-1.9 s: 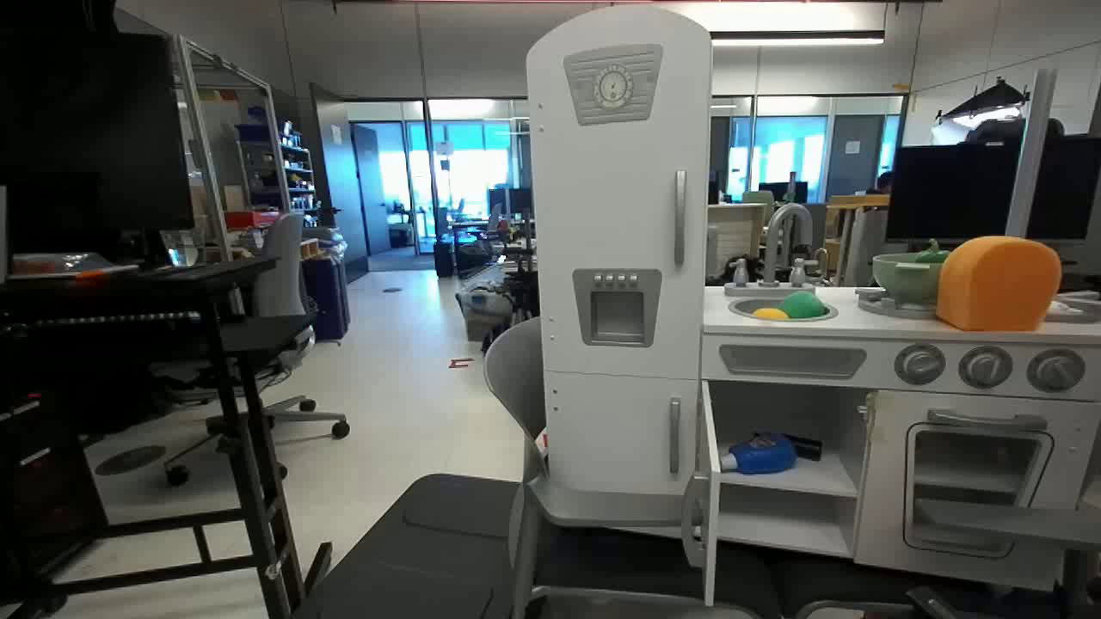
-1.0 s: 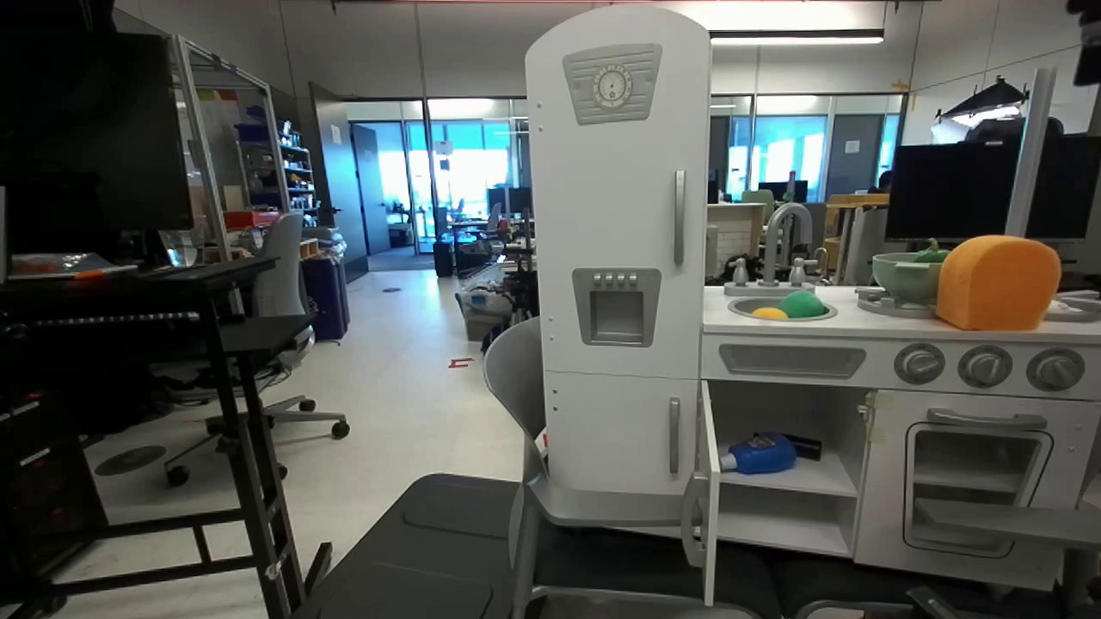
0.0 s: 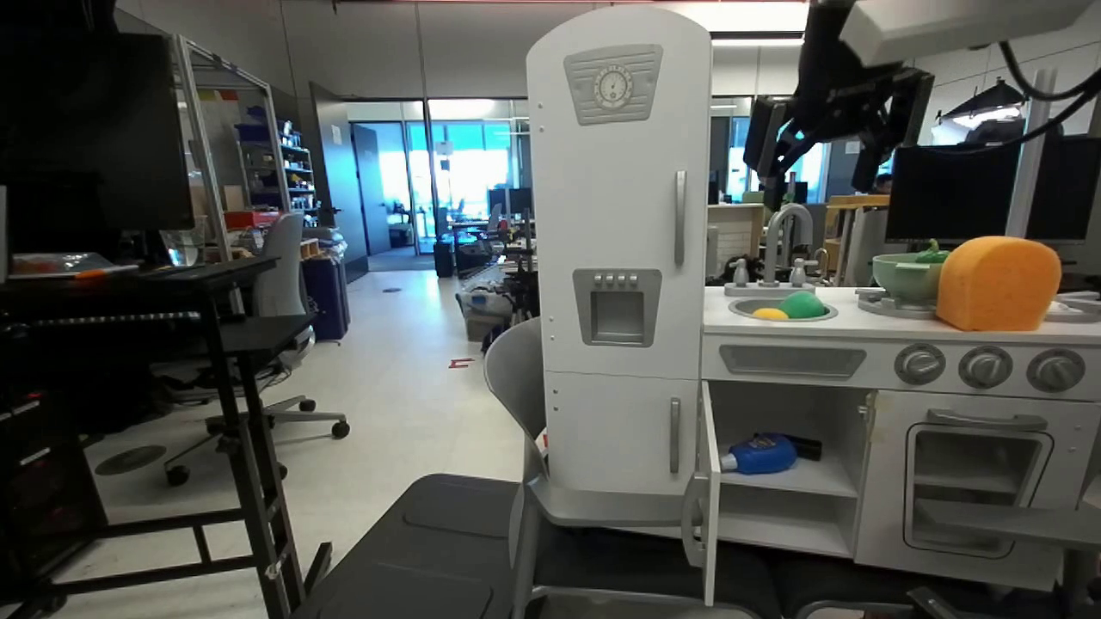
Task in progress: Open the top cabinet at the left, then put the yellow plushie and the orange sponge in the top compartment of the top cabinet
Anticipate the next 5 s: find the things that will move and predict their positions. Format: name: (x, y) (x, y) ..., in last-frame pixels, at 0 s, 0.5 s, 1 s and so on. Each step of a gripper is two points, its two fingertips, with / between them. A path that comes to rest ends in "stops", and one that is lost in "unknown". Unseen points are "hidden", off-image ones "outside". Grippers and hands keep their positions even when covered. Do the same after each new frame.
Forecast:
white toy fridge door: (619, 199) (619, 199) (619, 199) (620, 199) (621, 198) (621, 198) (618, 199) (616, 200) (610, 202) (600, 203) (582, 204)
gripper: (856, 188)/(775, 206) (761, 240)/(689, 253) (698, 259)/(635, 268) (683, 258)/(624, 267) (685, 253)/(627, 263) (685, 251)/(632, 261) (686, 250)/(664, 255) (684, 253)/(670, 256) (671, 255)/(651, 260) (654, 153)/(586, 172) (636, 10)/(543, 30)

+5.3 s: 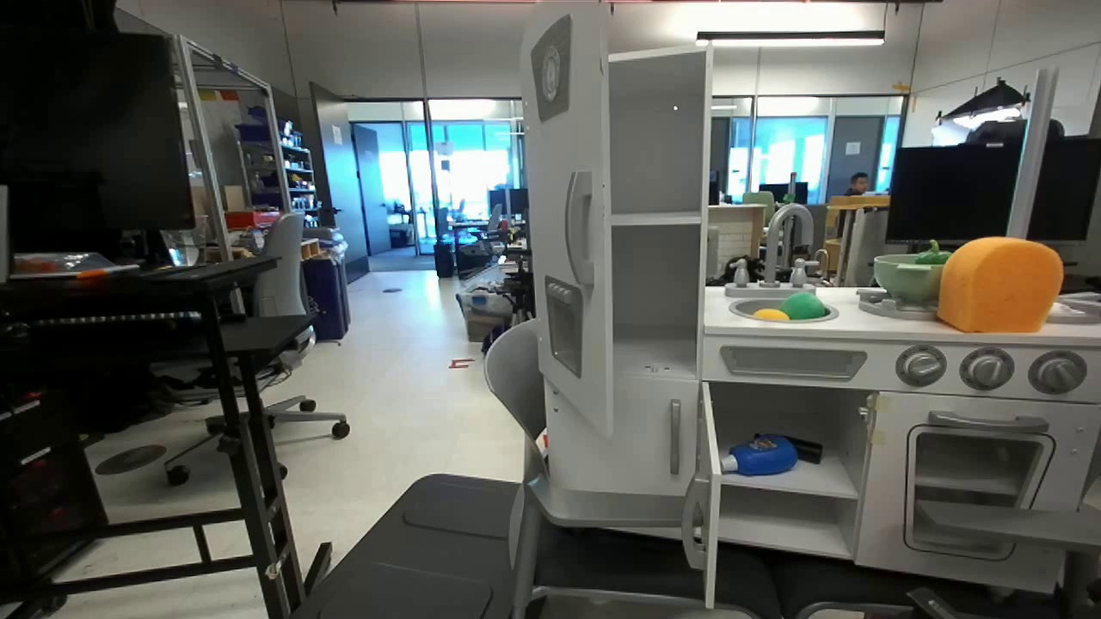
white toy fridge door: (568, 205) (506, 207) (460, 208) (459, 208) stops
gripper: outside (920, 5)/(852, 36) (984, 197)/(920, 221) (943, 328)/(875, 342) (889, 317)/(823, 321) (838, 337)/(774, 340) (828, 334)/(766, 340) (800, 290)/(742, 296) (802, 315)/(746, 321) (807, 306)/(752, 313) (829, 304)/(773, 312)

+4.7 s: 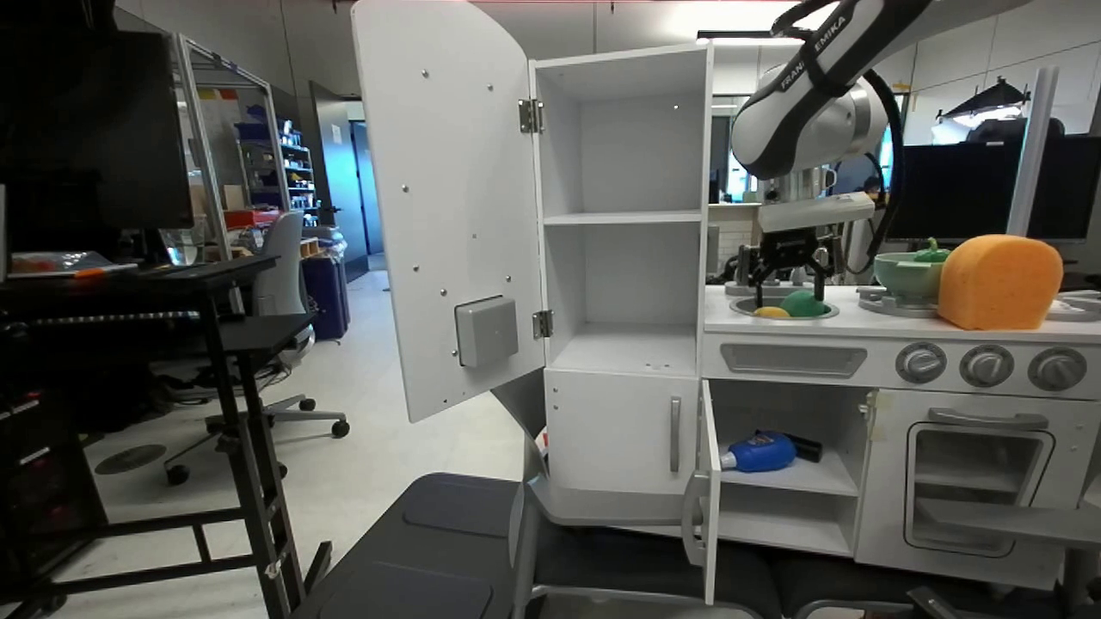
yellow plushie: (771, 320) (770, 320) (767, 318) (765, 316) (763, 314) (760, 311) (758, 308) (755, 299) (754, 255) (795, 189) (829, 125)
gripper: (817, 300)/(762, 307) (825, 305)/(770, 312) (808, 301)/(754, 309) (802, 314)/(748, 322) (802, 316)/(749, 325) (801, 322)/(749, 331) (774, 324)/(751, 327) (766, 319)/(765, 319) (766, 272)/(766, 272) (802, 211)/(802, 211) (852, 147)/(852, 147)

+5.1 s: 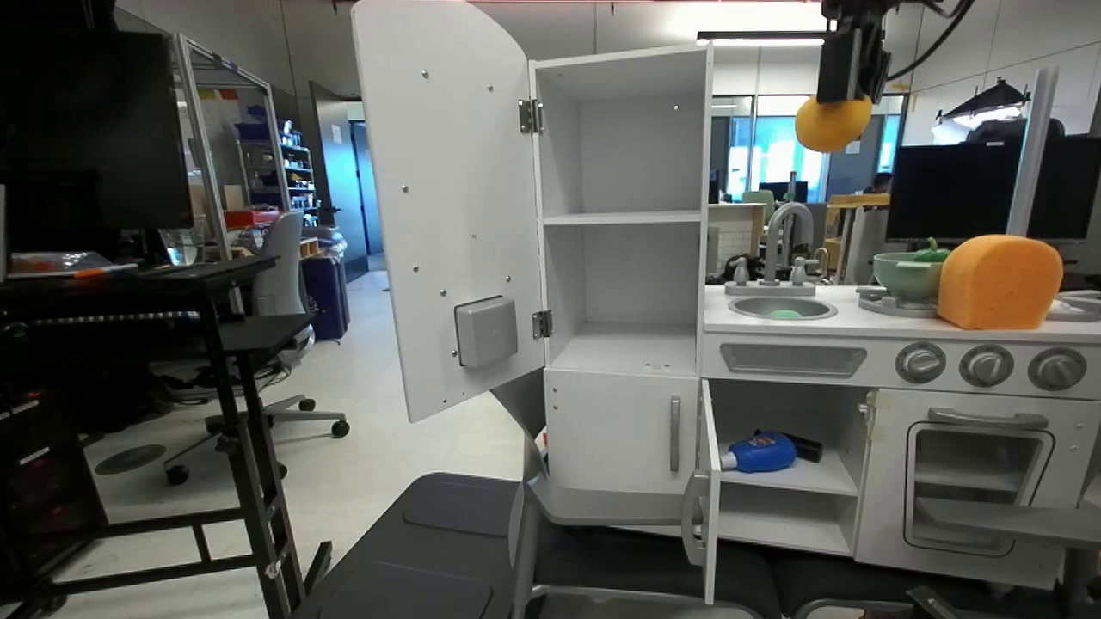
yellow plushie: (833, 117) (707, 136) (627, 204) (602, 229) (591, 217) (582, 197) (598, 193) (588, 195) stops
gripper: (849, 140)/(849, 140) (733, 150)/(733, 150) (641, 225)/(641, 225) (620, 241)/(620, 241) (601, 227)/(601, 227) (595, 205)/(595, 205) (614, 195)/(611, 197) (637, 192)/(608, 210) (629, 185)/(582, 212) (608, 162)/(562, 181) (716, 96)/(679, 104)

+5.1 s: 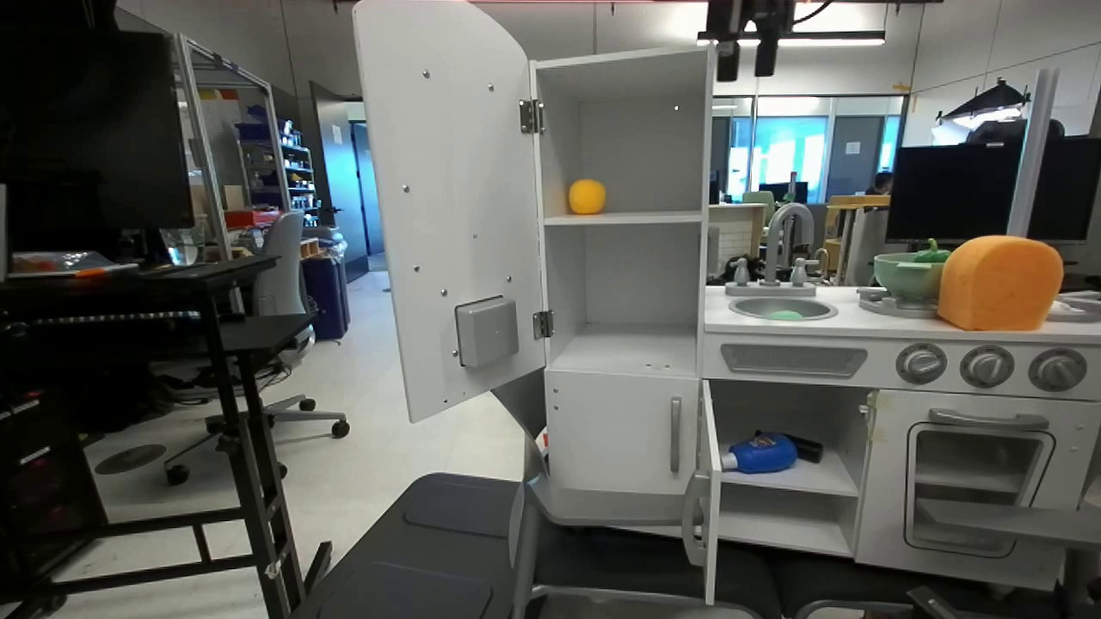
gripper: (760, 78)/(726, 84) (970, 73)/(937, 80) (1035, 233)/(981, 253) (1002, 263)/(944, 286) (1014, 210)/(956, 233) (993, 232)/(953, 254) (947, 238)/(925, 257) (946, 215)/(936, 232) (968, 205)/(975, 218) (983, 223)/(1008, 232) (1000, 229)/(1033, 237)

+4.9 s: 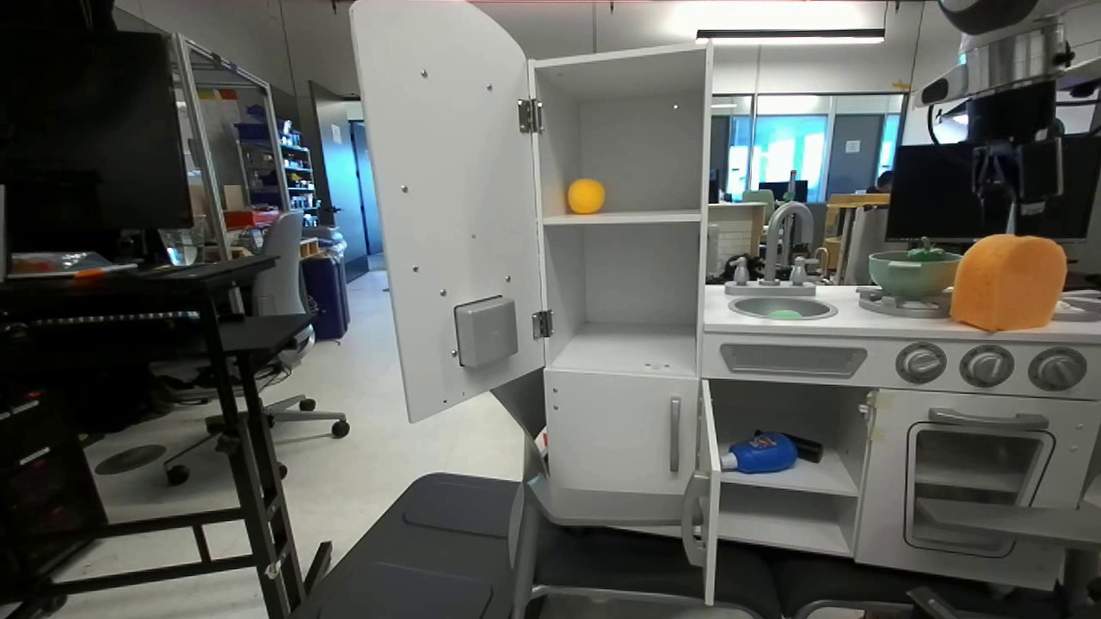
orange sponge: (1008, 284) (1010, 284) (1010, 281) (1009, 282) (1010, 284) (1013, 284) (1016, 284) (967, 255) (899, 215) (762, 124) (654, 122)
gripper: (998, 228)/(1030, 235) (1011, 243)/(1045, 251) (1011, 238)/(1044, 247) (1004, 230)/(1037, 238) (1002, 233)/(1035, 241) (1001, 249)/(1034, 258) (1007, 261)/(1025, 267) (1000, 261)/(1005, 262) (918, 206)/(923, 205) (761, 102)/(763, 99) (606, 62)/(604, 62)

